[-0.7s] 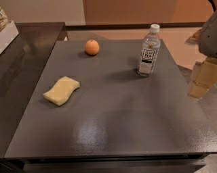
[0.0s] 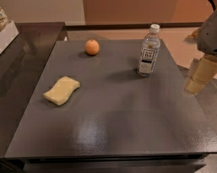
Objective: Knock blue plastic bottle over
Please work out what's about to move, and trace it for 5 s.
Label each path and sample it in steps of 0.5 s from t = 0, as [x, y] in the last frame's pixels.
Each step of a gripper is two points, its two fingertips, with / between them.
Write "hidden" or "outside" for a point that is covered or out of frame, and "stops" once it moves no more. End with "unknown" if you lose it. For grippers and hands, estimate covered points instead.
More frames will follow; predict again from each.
clear plastic tea bottle: [149, 52] [149, 52] [149, 52] [149, 52] [149, 52] [149, 52] [149, 52] [149, 50] [152, 48] [155, 49] [157, 54]
robot gripper: [188, 94]/[185, 41] [178, 83]/[183, 38] [170, 74]/[179, 35] [162, 65]/[174, 34] [156, 62]/[168, 35] [151, 61]/[162, 38] [149, 58]/[156, 42] [149, 54]/[153, 44] [151, 53]/[155, 43] [155, 54]/[157, 44] [156, 59]/[157, 48]

